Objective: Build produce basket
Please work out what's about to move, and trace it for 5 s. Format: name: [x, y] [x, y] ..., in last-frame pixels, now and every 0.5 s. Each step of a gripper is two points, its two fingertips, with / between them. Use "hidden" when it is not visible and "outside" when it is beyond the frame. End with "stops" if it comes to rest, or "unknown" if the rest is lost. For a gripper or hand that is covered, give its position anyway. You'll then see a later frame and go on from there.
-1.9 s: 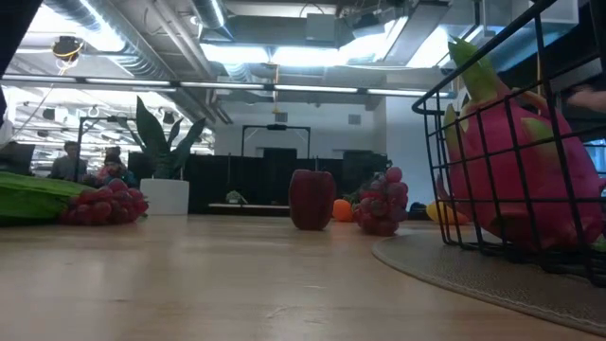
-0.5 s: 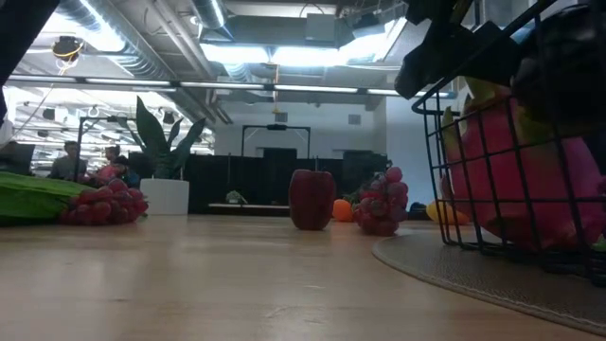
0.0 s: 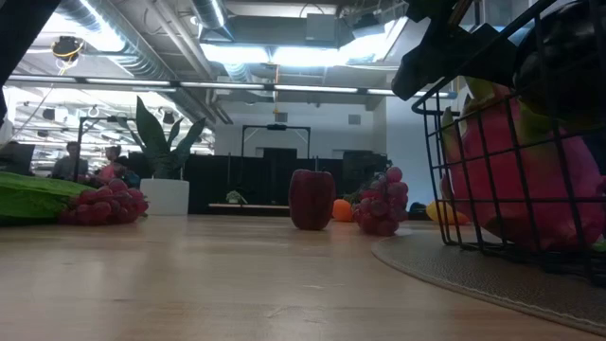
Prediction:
pink dragon fruit: [521, 163] [521, 163] [521, 163] [522, 163] [523, 163] [524, 163] [524, 163] [524, 163] [526, 162] [532, 160] [535, 159]
robot's left gripper: [569, 81]/outside [568, 81]/outside [565, 83]/outside [551, 90]/outside outside [458, 11]/outside [369, 30]/outside [301, 34]/[322, 15] outside stops

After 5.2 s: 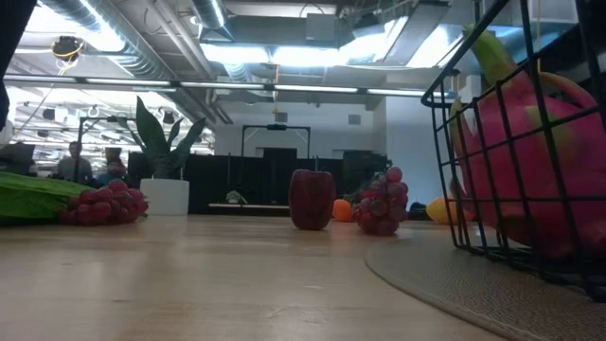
pink dragon fruit: [535, 159] [535, 159] [534, 159] [527, 159] [522, 160] stops
robot's left gripper: outside outside outside outside outside [267, 4]/outside [265, 29]/[275, 12] [299, 88]/[303, 71] [301, 137]/[304, 131] [306, 167]/[307, 161] [311, 176]/[317, 168]
robot's right gripper: outside outside outside outside outside [558, 0]/[558, 0] outside [484, 43]/[484, 43] [466, 60]/[466, 60] [461, 66]/[461, 66] [461, 66]/[461, 66]

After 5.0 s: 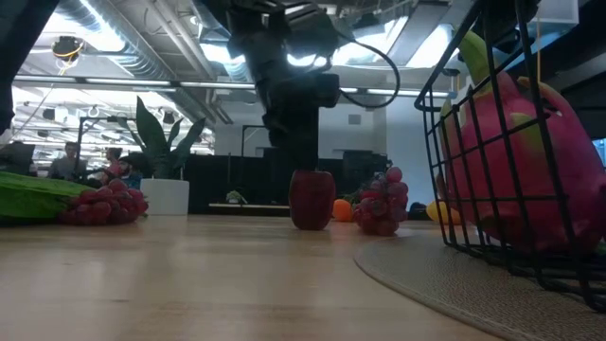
red apple: [312, 199] [312, 199] [312, 199] hidden hidden hidden hidden [560, 11] [558, 46] [557, 50] [559, 51]
robot's left gripper: [311, 176]/[317, 168] [310, 194]/[317, 187] [319, 192]/[322, 188] [315, 162]/[319, 155] [355, 22]/outside outside outside [542, 0]/outside [539, 38]/outside [540, 38]/outside [539, 42]/outside
robot's right gripper: [461, 66]/[461, 66] [461, 66]/[461, 66] [460, 66]/[460, 66] [461, 66]/[461, 66] [465, 63]/[465, 63] [468, 59]/[468, 59] [466, 55]/[466, 55] [465, 55]/[465, 55] [463, 53]/[463, 53] [463, 53]/[463, 53] [478, 38]/[478, 38]

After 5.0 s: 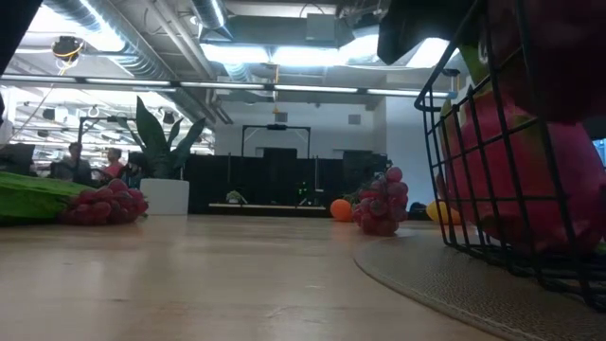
red apple: [559, 51] [540, 64] [538, 67] [542, 66] [546, 65] [577, 144] [598, 207] [598, 216] stops
robot's left gripper: [539, 42]/outside [516, 62]/outside [504, 77]/[557, 18] [516, 66]/outside [521, 61]/outside [517, 63]/outside outside outside outside outside outside
robot's right gripper: [478, 38]/[478, 38] outside outside outside outside outside outside outside outside outside outside

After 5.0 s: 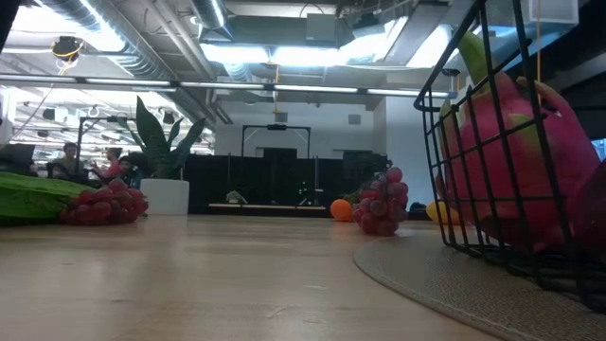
black wire basket: [530, 150] [530, 150] [529, 150] [518, 150] stops
pink dragon fruit: [518, 160] [518, 160] [516, 160] [499, 161] stops
robot's left gripper: outside outside outside outside outside [261, 8]/outside [276, 48]/[295, 33] [310, 77]/[333, 58] [337, 135]/[363, 115] [344, 162]/[371, 144] [357, 186]/[383, 168]

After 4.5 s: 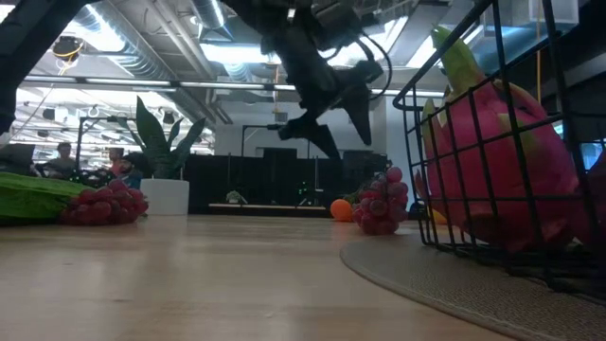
bunch of red grapes: [382, 203] [382, 203] [382, 203] [380, 203] [376, 202] [370, 202] [364, 200] [361, 186] [369, 124] [378, 63] [384, 13]
robot's left gripper: [344, 162]/[371, 144] [357, 186]/[383, 168] [363, 214]/[389, 199] [364, 213]/[385, 203] [367, 214]/[378, 210] [374, 210]/[375, 210] [373, 193]/[373, 193] [378, 158]/[378, 158] [382, 85]/[382, 85] outside outside

